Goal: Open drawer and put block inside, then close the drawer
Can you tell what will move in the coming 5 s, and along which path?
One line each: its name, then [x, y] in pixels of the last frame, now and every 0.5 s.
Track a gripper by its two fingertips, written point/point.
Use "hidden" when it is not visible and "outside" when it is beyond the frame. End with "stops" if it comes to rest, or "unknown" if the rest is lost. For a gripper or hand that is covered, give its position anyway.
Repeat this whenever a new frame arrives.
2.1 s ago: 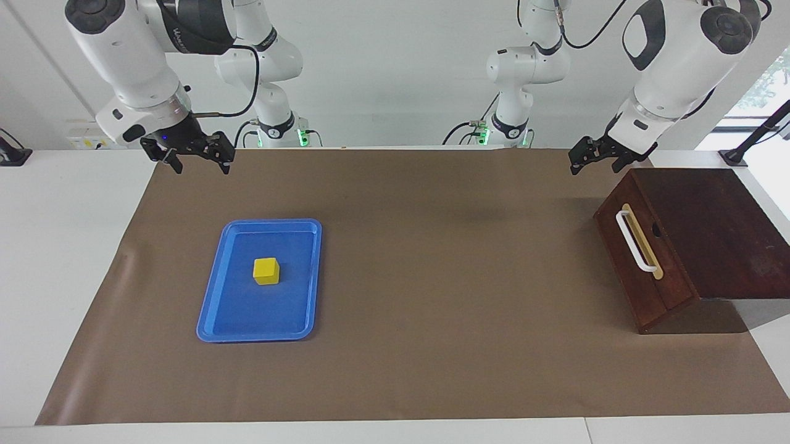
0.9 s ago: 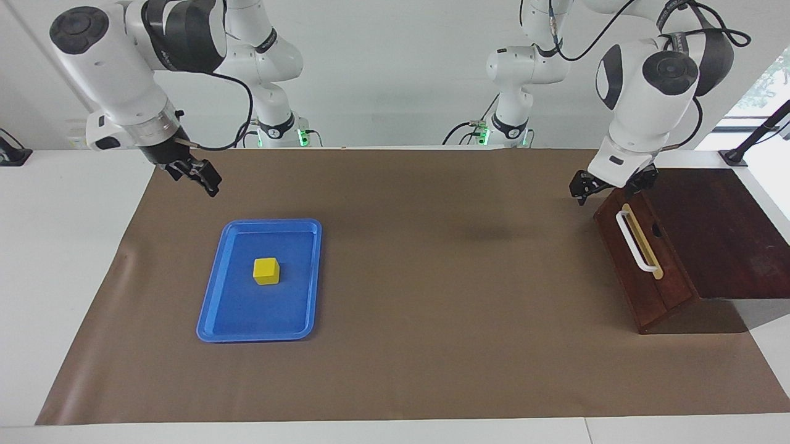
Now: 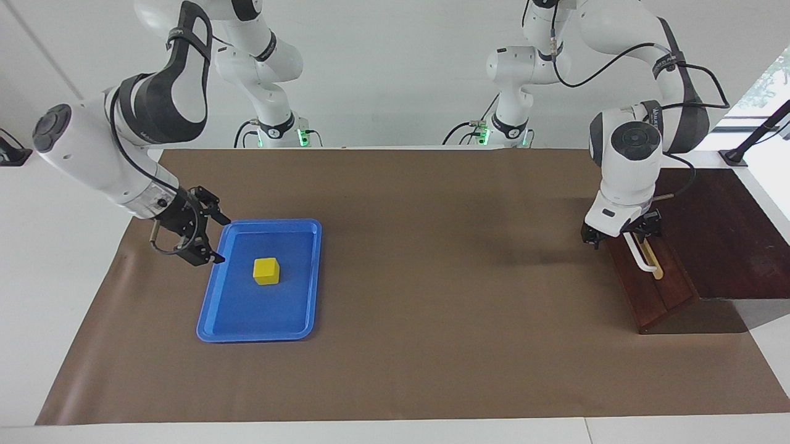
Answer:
yellow block: [265, 270] [265, 270] [265, 270] [265, 270] [265, 270] [265, 270] [266, 269] [268, 266] [270, 264] [300, 259] [355, 250]
wooden drawer with white handle: [684, 248] [684, 248] [675, 248] [649, 248] [629, 248] stops
robot's left gripper: [598, 246]/[639, 240] [599, 250]/[639, 244] [588, 260]/[627, 252] [556, 259]/[594, 252] [536, 255]/[573, 247] [517, 253]/[553, 245] [516, 247]/[553, 237] [522, 239]/[554, 221] [526, 236]/[546, 210] [542, 232]/[544, 200] [544, 234]/[533, 201]
robot's right gripper: [227, 225]/[221, 259] [238, 238]/[232, 273] [249, 252]/[244, 285] [257, 253]/[253, 284] [265, 258]/[259, 289] [268, 259]/[263, 289] [269, 258]/[265, 287] [266, 258]/[263, 286] [267, 264]/[266, 281] [269, 264]/[269, 281] [350, 247]/[352, 267]

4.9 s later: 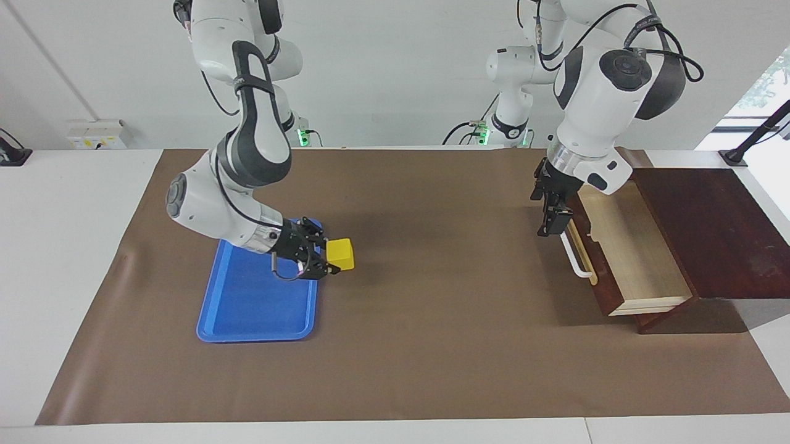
yellow block: [339, 254] [408, 238] [432, 233] [442, 231] [443, 231] [443, 231] [443, 231] [452, 232] [473, 232] [591, 215] [632, 217]
robot's left gripper: [543, 234]/[536, 201] [524, 232]/[507, 200] [502, 239]/[484, 207] [475, 244]/[461, 213] [463, 244]/[450, 212] [453, 242]/[443, 211] [452, 241]/[445, 221] [452, 241]/[446, 222] [483, 240]/[476, 221] [605, 223]/[594, 203] [648, 225]/[635, 205]
robot's right gripper: [334, 252]/[336, 271] [401, 235]/[404, 254] [425, 230]/[428, 248] [434, 227]/[437, 245] [435, 227]/[438, 246] [435, 227]/[438, 246] [435, 227]/[438, 246] [436, 227]/[439, 246] [422, 226]/[424, 259] [341, 224]/[345, 258] [256, 192]/[275, 217]

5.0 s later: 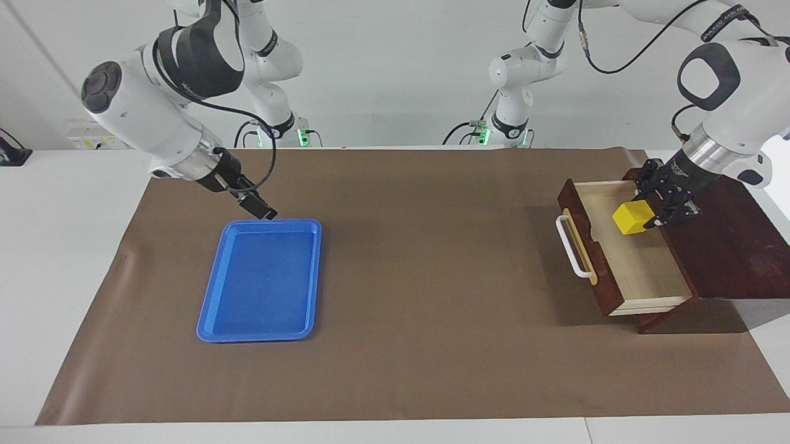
yellow block: [633, 217] [621, 234] [611, 238] [611, 238] [612, 238] [612, 238] [612, 238] [619, 238] [628, 237] hidden hidden
wooden drawer with white handle: [626, 248] [626, 248] [626, 248] [626, 248] [626, 248] [626, 248] [626, 248] [632, 248] [654, 248] [684, 248] [684, 248]
robot's left gripper: [648, 225]/[635, 206] [634, 244]/[623, 226] [622, 248]/[611, 230] [623, 246]/[613, 228] [632, 249]/[617, 221] [608, 248]/[590, 216] [576, 258]/[561, 226] [596, 258]/[578, 226] [621, 256]/[602, 225] [660, 252]/[640, 220] [660, 248]/[642, 216]
robot's right gripper: [254, 191]/[273, 215] [201, 178]/[237, 187] [181, 183]/[224, 184] [180, 188]/[224, 187] stops

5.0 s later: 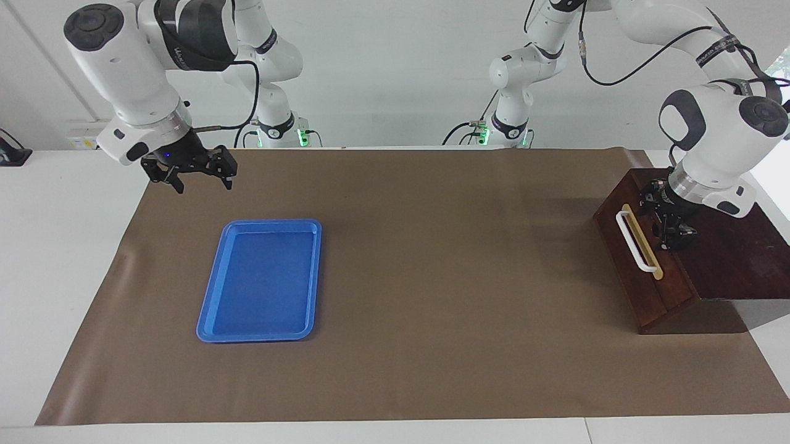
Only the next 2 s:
robot's left gripper: [659, 247]/[642, 215] [622, 212]/[631, 183] [588, 188]/[619, 175] [574, 182]/[609, 176] [578, 176]/[615, 174]

